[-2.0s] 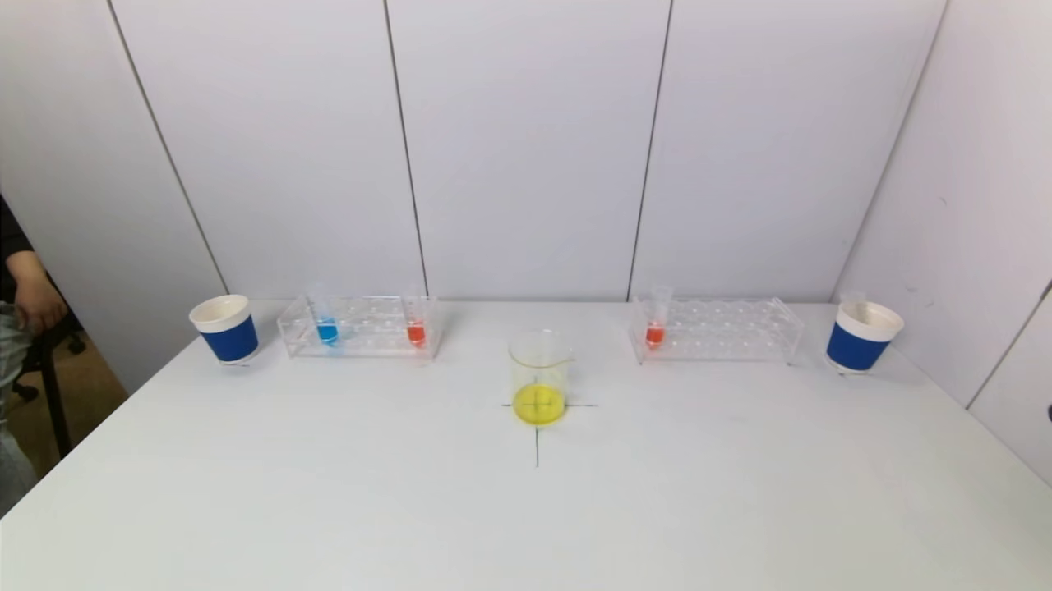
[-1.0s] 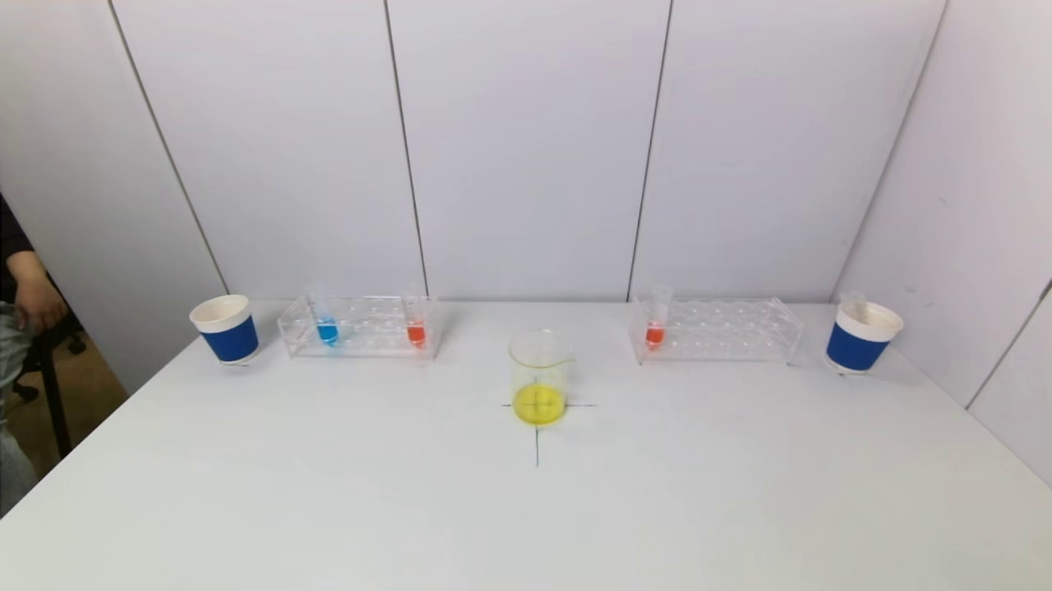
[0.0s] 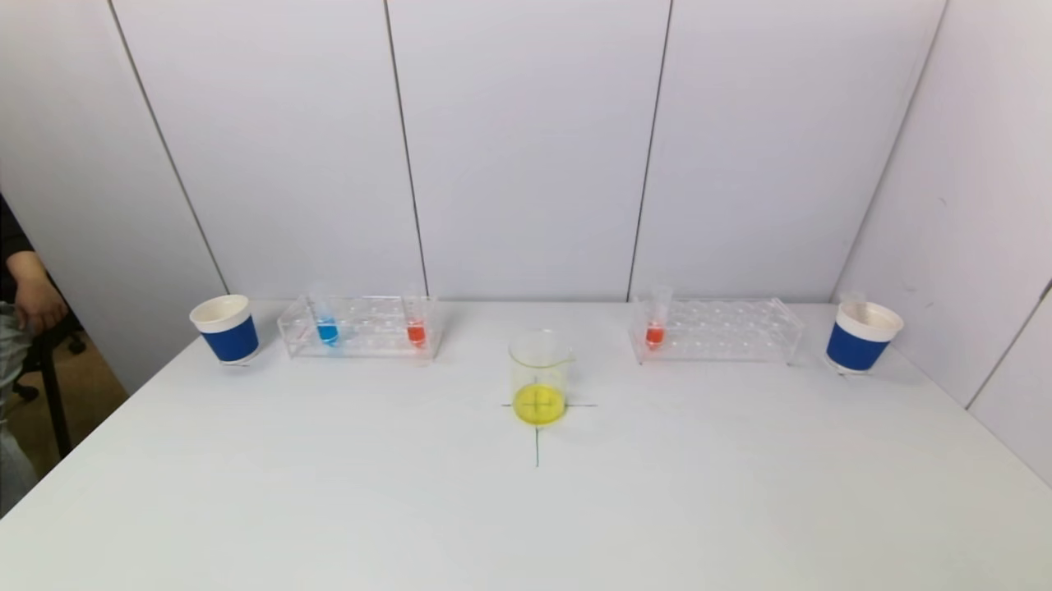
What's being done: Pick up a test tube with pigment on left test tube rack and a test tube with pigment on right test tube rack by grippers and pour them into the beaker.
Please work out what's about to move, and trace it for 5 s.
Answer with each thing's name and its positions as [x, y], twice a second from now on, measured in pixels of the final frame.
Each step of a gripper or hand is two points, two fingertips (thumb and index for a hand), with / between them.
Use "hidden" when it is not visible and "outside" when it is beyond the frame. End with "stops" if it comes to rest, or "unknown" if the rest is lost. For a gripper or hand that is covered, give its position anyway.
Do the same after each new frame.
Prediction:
robot's left gripper: outside outside outside outside outside [58, 184]/[172, 192] [228, 229]/[315, 240] [295, 255]/[369, 264] [335, 282]/[406, 289] [354, 296]/[420, 303] [365, 301]/[428, 308]

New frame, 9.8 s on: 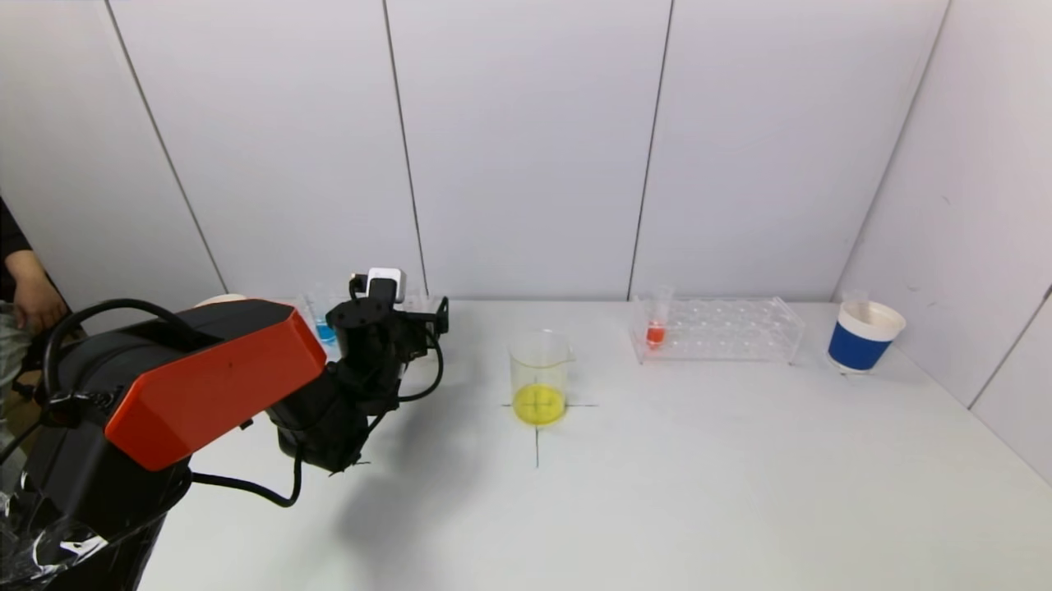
test tube with red pigment: [414, 318] [414, 318] [414, 318] [414, 318] [414, 318] [414, 318] [414, 318] [414, 318] [414, 318] [413, 305] [411, 264]
robot's left gripper: [378, 293]/[440, 293] [381, 293]/[442, 294] [381, 291]/[442, 291] [381, 290]/[442, 290] [380, 290]/[441, 290] [379, 290]/[441, 290] [383, 291]/[436, 291] [403, 291]/[417, 291] [403, 291]/[417, 291] [402, 287]/[416, 287] [398, 257]/[413, 257]

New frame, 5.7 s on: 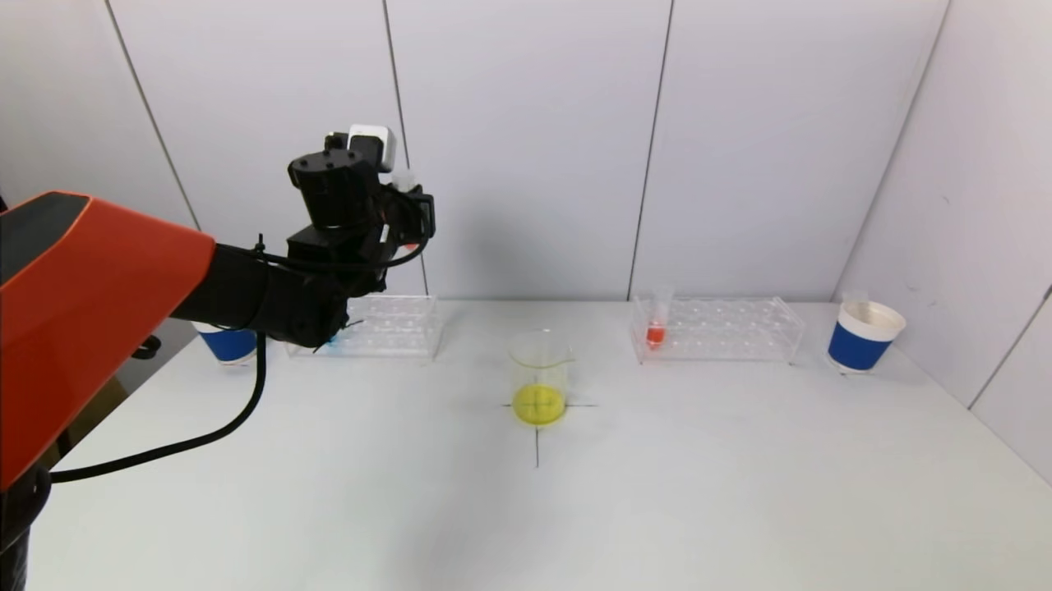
test tube with red pigment: [408, 210] [451, 203] [495, 196] [520, 204] [523, 219] [520, 232] [517, 263] [515, 280] stops
robot's left gripper: [396, 173]/[413, 173] [453, 148]/[469, 152] [504, 151]/[517, 161] [535, 174]/[544, 188] [541, 190]/[546, 209] [535, 211]/[539, 229] [529, 245]/[532, 262] [530, 261]/[531, 278] [530, 266]/[531, 283] stops

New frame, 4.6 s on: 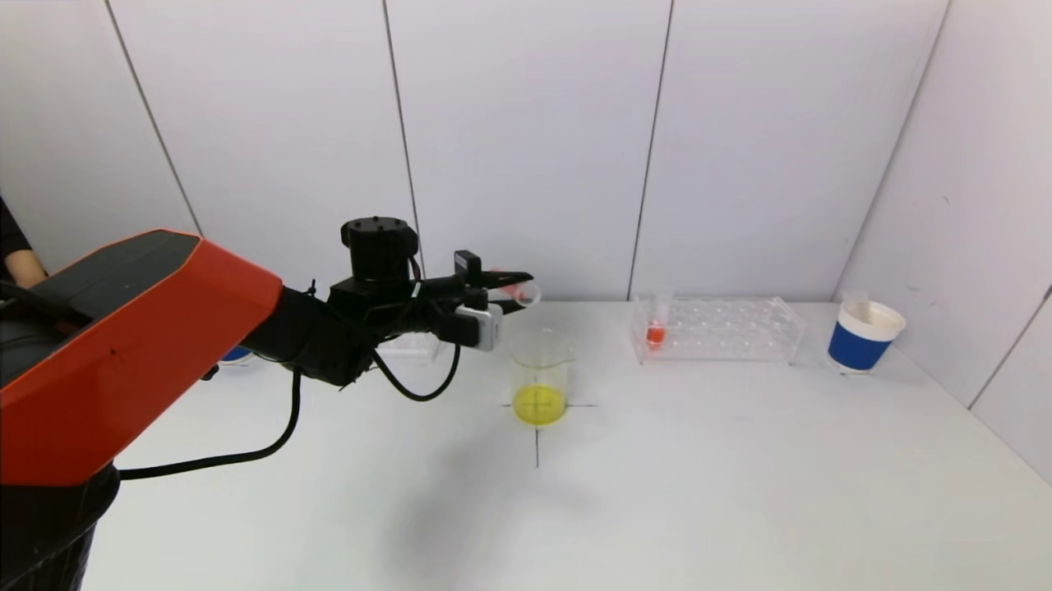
test tube with red pigment: [515, 286] [515, 285] [516, 284] [517, 285] [518, 286] [518, 286] [519, 286] [521, 286] [523, 286] [519, 280] [502, 254]
robot's left gripper: [529, 272]/[529, 288] [529, 272]/[529, 288] [530, 271]/[530, 287] [532, 274]/[531, 289] [532, 274]/[530, 289] [532, 275]/[530, 289] [533, 277]/[531, 290] [537, 279]/[534, 292] [539, 280]/[536, 292] [538, 276]/[535, 289] [519, 230]/[521, 246]

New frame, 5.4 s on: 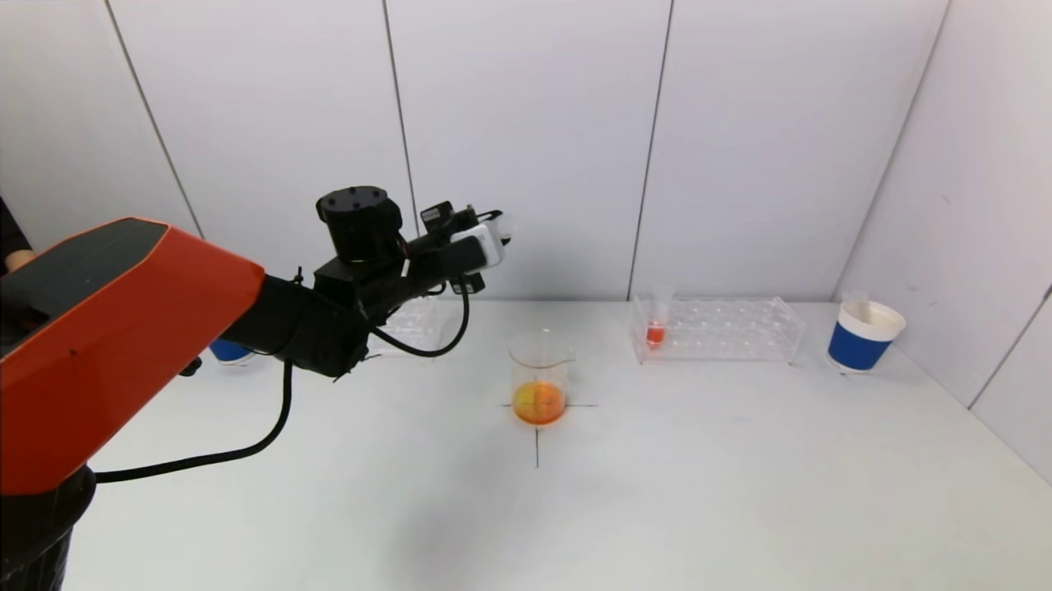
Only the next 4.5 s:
test tube with red pigment: [488, 233] [446, 209] [396, 186] [317, 191] [236, 196] [199, 224] [194, 251] [208, 270] [216, 285] [225, 298]
human hand: outside outside outside [21, 325]/[36, 332] [14, 327]/[26, 334] [0, 331]/[7, 338] [0, 330]/[3, 337] outside outside outside
robot's left gripper: [496, 207]/[503, 222] [451, 174]/[464, 186] [390, 147]/[408, 154] [307, 148]/[326, 150] [214, 159]/[235, 158] [176, 188]/[195, 186] [157, 215]/[175, 213] [177, 235]/[195, 232] [187, 251]/[204, 248] [195, 261]/[211, 259]

